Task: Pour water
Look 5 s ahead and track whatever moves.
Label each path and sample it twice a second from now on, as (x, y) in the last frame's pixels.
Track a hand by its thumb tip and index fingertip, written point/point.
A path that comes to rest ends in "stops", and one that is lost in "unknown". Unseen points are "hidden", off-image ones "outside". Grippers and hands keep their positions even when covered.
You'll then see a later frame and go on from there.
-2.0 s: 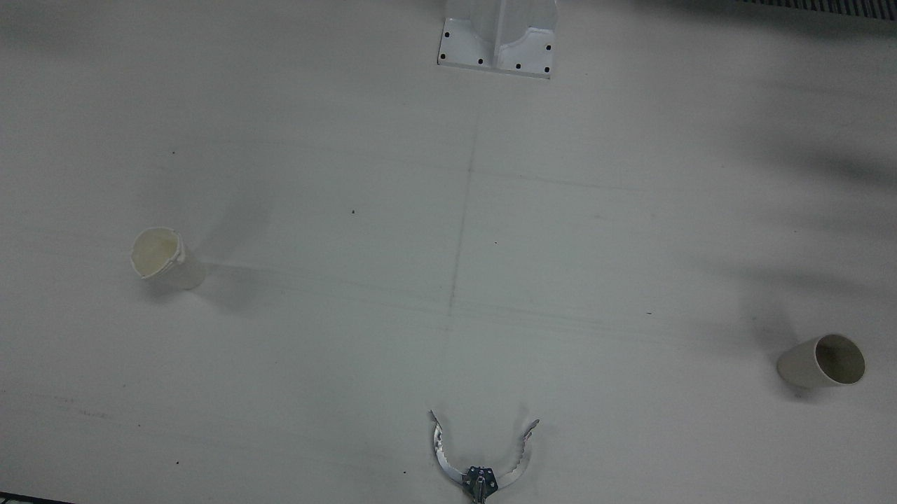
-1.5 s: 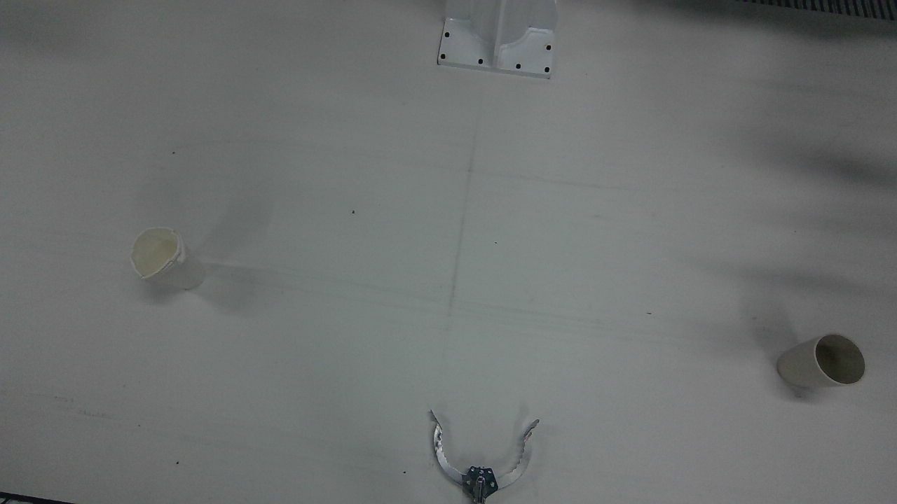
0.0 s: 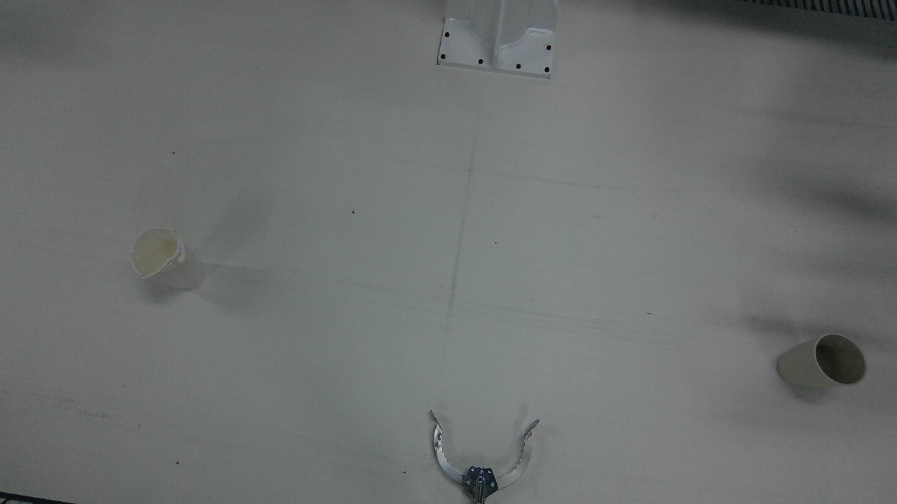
right robot hand: outside outside outside (872, 302)/(896, 435) (859, 311)/(896, 443) (844, 312)/(887, 446) (829, 314)/(871, 450) (818, 318)/(853, 452) (814, 317)/(843, 450) (814, 314)/(848, 451) (820, 308)/(870, 453)

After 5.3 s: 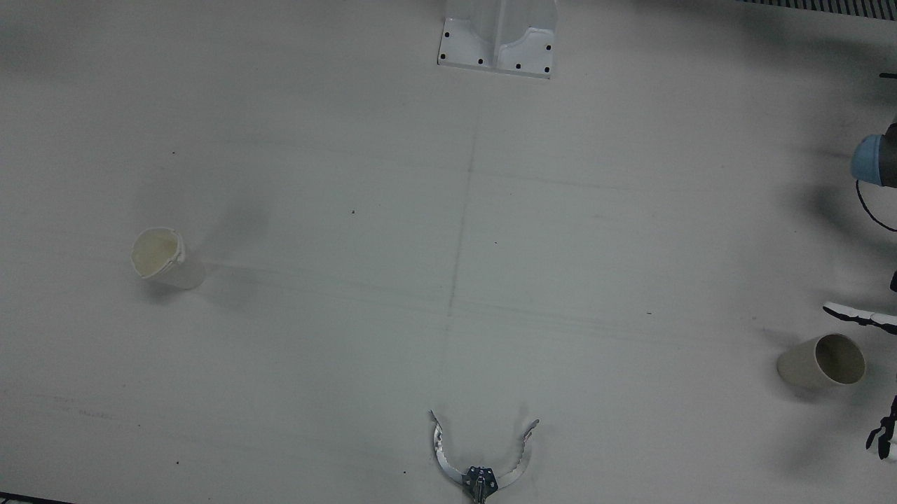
gray-beige cup: (821, 361) (821, 361) (819, 360) (815, 357) (812, 354) (831, 355) (850, 355) (871, 305) (875, 285) stops
right robot hand: (824, 305)/(883, 455) (818, 308)/(874, 450) (808, 309)/(856, 441) (792, 309)/(822, 427) (777, 310)/(792, 413) (787, 322)/(809, 395) (798, 333)/(826, 376) (820, 305)/(837, 327) (823, 293)/(836, 307) (815, 291)/(828, 305) (814, 278)/(829, 305)

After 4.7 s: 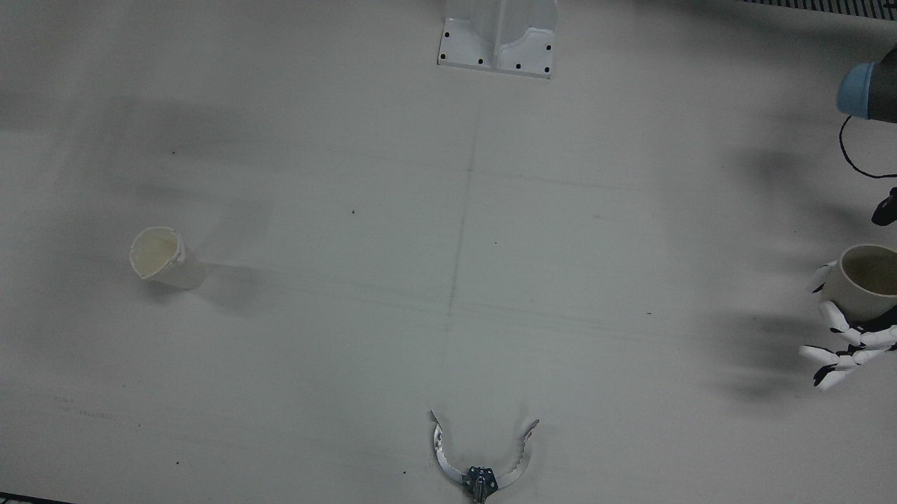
gray-beige cup: (865, 283) (872, 286) (879, 288) (884, 290) stops
left robot hand: outside outside outside outside outside outside (108, 224)/(22, 312) (136, 218)/(68, 308) (152, 219)/(83, 308) (164, 219)/(96, 307) (173, 218)/(110, 304)
right robot hand: (812, 290)/(824, 304) (816, 269)/(832, 307) (820, 248)/(841, 309) (820, 242)/(845, 311) stops

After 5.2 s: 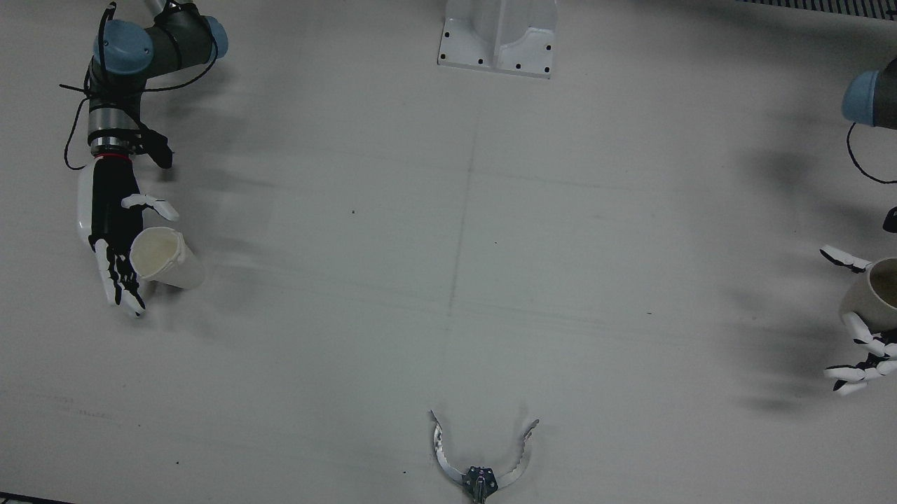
white paper cup: (168, 259) (160, 266) (169, 264) (177, 262) (180, 263) (180, 264) (181, 266) (180, 252) (141, 242) (95, 234) (78, 225)
gray-beige cup: (886, 294) (887, 294) (889, 293) (890, 293) (890, 293) (891, 294) (891, 295) (893, 297) (787, 262) (663, 221) (552, 188)
left robot hand: (177, 218)/(115, 304) (177, 243)/(122, 300) (181, 241)/(129, 300) (185, 239)/(136, 300) (190, 241)/(144, 301) (195, 245)/(153, 302) (199, 250)/(162, 303) (204, 247)/(173, 304) (170, 240)/(130, 297) (129, 232)/(77, 289) (115, 225)/(58, 282)
right robot hand: (820, 249)/(848, 314) (823, 248)/(849, 312) (824, 248)/(851, 312) (825, 248)/(852, 311) (826, 248)/(853, 312) (826, 249)/(853, 312) (827, 249)/(853, 313) (828, 250)/(855, 315) (738, 218)/(747, 279) (633, 180)/(622, 236) (540, 151)/(512, 202)

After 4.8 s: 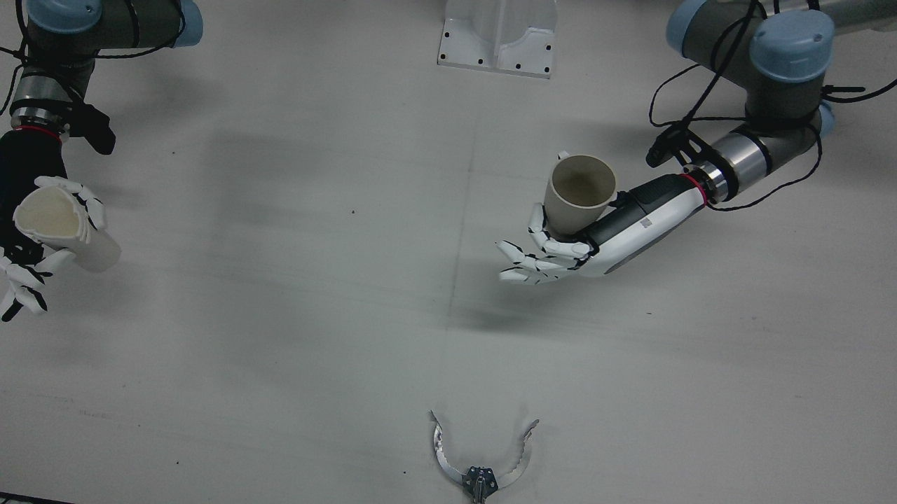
white paper cup: (64, 228) (108, 220) (151, 211) (185, 179) (216, 136) (246, 94) (181, 84) (96, 103) (53, 155) (9, 207) (0, 216)
gray-beige cup: (579, 193) (495, 178) (411, 163) (385, 159) (385, 161) (384, 162) (446, 210) (507, 256) hidden hidden hidden
left robot hand: (101, 227)/(41, 284) (146, 223)/(94, 278) (191, 218)/(146, 272) (223, 186)/(196, 240) (249, 142)/(245, 196) (275, 97)/(294, 152) (197, 56)/(227, 147) (100, 54)/(129, 169) (61, 134)/(71, 211) (22, 215)/(13, 254) (13, 230)/(0, 261)
right robot hand: (562, 154)/(537, 207) (495, 146)/(459, 193) (427, 138)/(381, 178) (408, 138)/(357, 175) (410, 141)/(357, 177) (412, 145)/(356, 179) (457, 177)/(417, 223) (502, 207)/(476, 266) outside outside outside

